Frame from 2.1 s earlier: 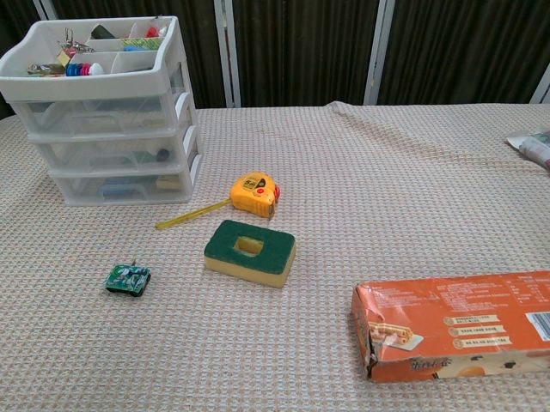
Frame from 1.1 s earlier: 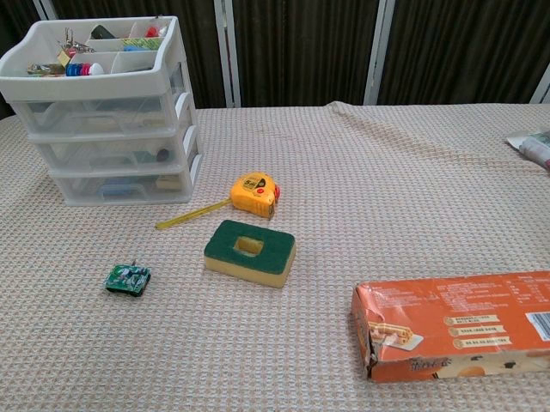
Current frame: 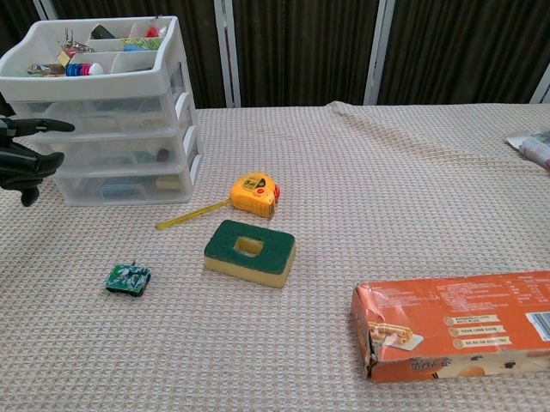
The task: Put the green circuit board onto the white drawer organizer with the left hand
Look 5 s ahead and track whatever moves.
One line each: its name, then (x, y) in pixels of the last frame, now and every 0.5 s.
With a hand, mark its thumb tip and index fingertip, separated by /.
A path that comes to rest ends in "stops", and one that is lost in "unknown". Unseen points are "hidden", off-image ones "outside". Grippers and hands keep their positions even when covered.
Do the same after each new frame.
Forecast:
clear plastic drawer: (103, 110) (103, 110) (103, 110) (102, 111) (100, 114) (95, 117) (95, 117) (95, 117) (95, 117) (93, 122) (90, 130)
left robot hand: (62, 156)/(74, 128) (100, 155)/(113, 135) (104, 147)/(116, 128) (107, 149)/(121, 133) (105, 152)/(123, 139) (74, 144)/(99, 134) (36, 141)/(70, 126) (14, 118)/(48, 87) (22, 115)/(50, 98) (25, 130)/(50, 127) (25, 129)/(46, 136)

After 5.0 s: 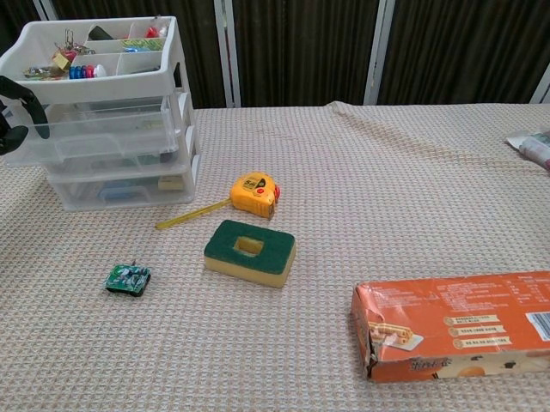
green circuit board: (128, 280) (128, 280) (128, 280) (128, 280) (128, 280) (128, 280) (128, 280) (128, 281) (126, 285) (134, 274) (142, 212)
clear plastic drawer: (90, 130) (87, 140) (85, 148) stops
left robot hand: (25, 129)/(46, 136) (15, 138)/(38, 146) (5, 148)/(32, 137) (0, 179)/(30, 97) (6, 219)/(30, 156) (44, 286)/(79, 238) (99, 287)/(128, 252) (119, 291)/(143, 259) (123, 298)/(142, 273) (131, 289)/(151, 264) (139, 229)/(160, 201)

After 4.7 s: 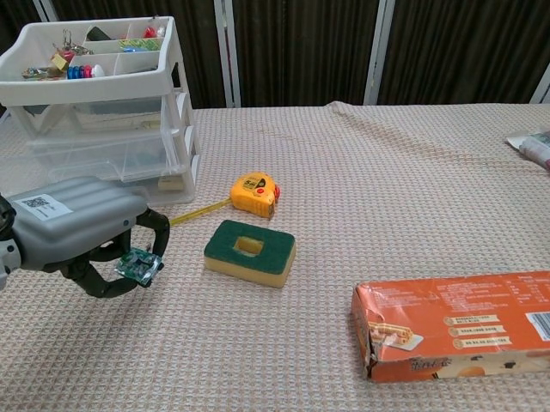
green circuit board: (139, 266) (144, 176) (122, 102) (84, 110) (68, 132) (70, 152) (74, 158) stops
left robot hand: (136, 282)/(156, 257) (141, 194)/(162, 164) (122, 119)/(140, 90) (85, 125)/(101, 99) (72, 145)/(85, 122) (63, 154)/(85, 126) (66, 142)/(98, 102) (33, 131)/(89, 105) (4, 176)/(77, 164) (0, 233)/(81, 225) (0, 249)/(94, 242)

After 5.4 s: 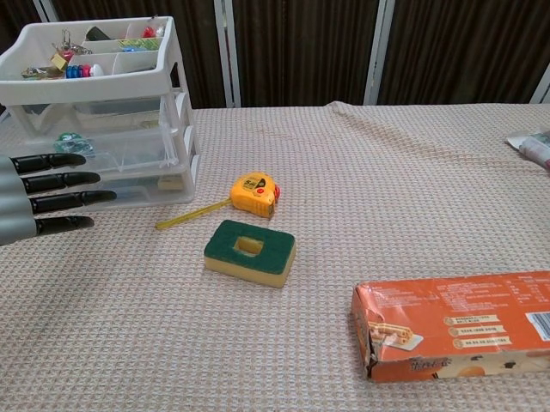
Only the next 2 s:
green circuit board: (74, 148) (77, 130) (87, 118) (89, 114) (88, 113)
clear plastic drawer: (84, 142) (85, 128) (95, 118) (99, 113) (99, 112)
left robot hand: (0, 230)/(93, 222) (1, 207)/(79, 198) (5, 193)/(82, 179) (8, 186)/(80, 170) (3, 151)/(42, 121)

